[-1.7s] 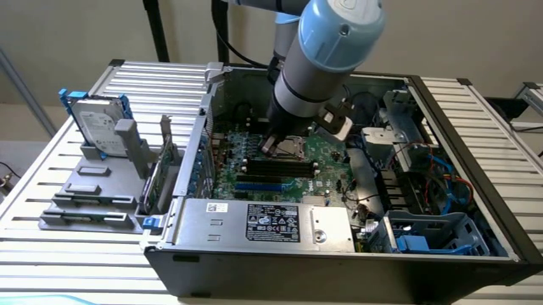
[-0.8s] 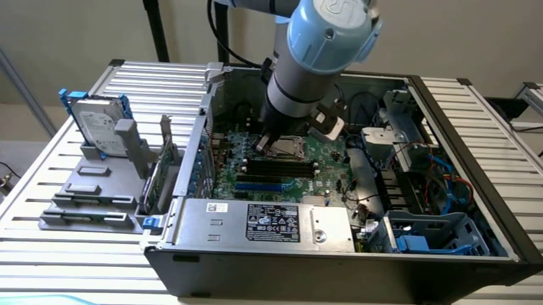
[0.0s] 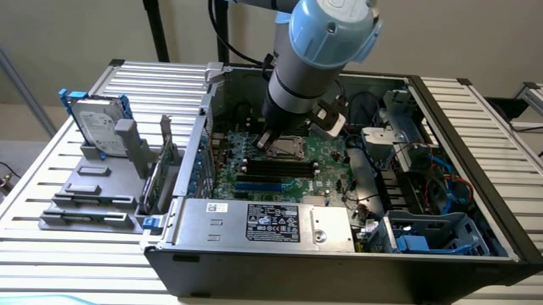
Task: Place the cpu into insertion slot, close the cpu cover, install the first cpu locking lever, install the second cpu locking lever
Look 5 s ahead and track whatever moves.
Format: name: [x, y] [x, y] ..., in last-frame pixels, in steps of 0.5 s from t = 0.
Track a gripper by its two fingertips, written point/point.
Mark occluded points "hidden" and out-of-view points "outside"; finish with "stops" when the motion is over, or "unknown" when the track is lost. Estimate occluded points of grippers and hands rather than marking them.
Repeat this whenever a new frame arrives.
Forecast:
gripper: [268, 143]/[268, 143] [274, 141]/[274, 141] [274, 144]/[274, 144] [272, 148]/[272, 148] [269, 150]/[269, 150] [268, 150]/[268, 150] [267, 153]/[268, 153] stops

